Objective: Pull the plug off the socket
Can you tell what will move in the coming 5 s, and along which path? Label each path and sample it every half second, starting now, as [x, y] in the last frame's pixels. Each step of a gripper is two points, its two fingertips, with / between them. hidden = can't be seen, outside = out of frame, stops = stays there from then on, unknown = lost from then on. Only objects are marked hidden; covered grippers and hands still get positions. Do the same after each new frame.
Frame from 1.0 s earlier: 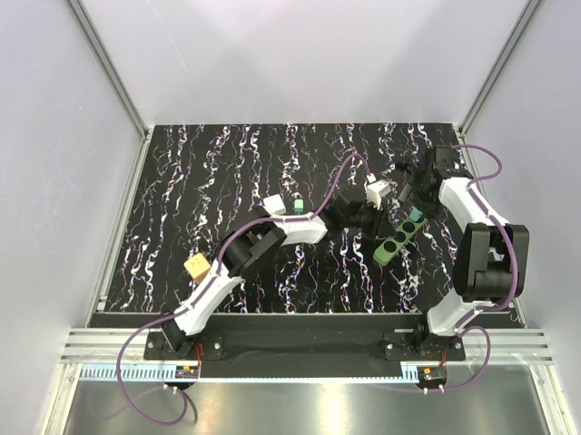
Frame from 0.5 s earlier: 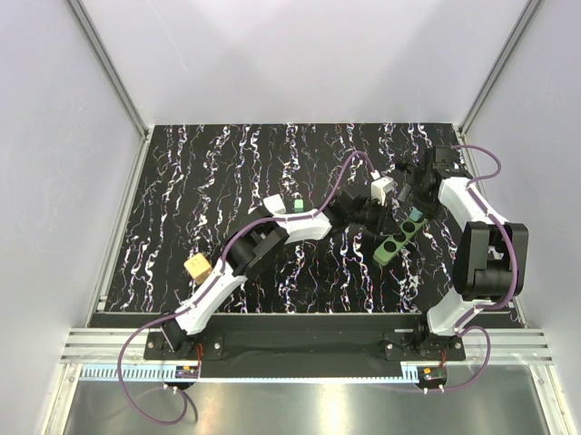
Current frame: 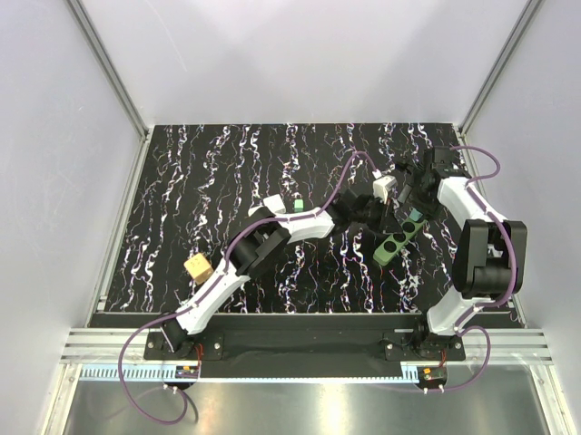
teal plug: [416, 215] [416, 215] [417, 214] [418, 213] [419, 213] [422, 206] [365, 214] [334, 224] stops
robot's left gripper: [401, 230]/[402, 230] [401, 229]/[402, 229] [404, 228]/[405, 228] [407, 227]/[407, 227] [408, 227]/[408, 227] [399, 229]/[399, 229] [358, 211]/[358, 211] [320, 205]/[320, 205] [305, 198]/[305, 198] stops
robot's right gripper: [402, 206]/[421, 216] [408, 208]/[424, 217] [413, 212]/[421, 217] [414, 211]/[423, 216] [415, 209]/[423, 215] [420, 200]/[428, 205] [359, 209]/[367, 212] [326, 227]/[334, 229] [325, 223]/[332, 224] [326, 223]/[336, 225] [323, 211]/[349, 213]

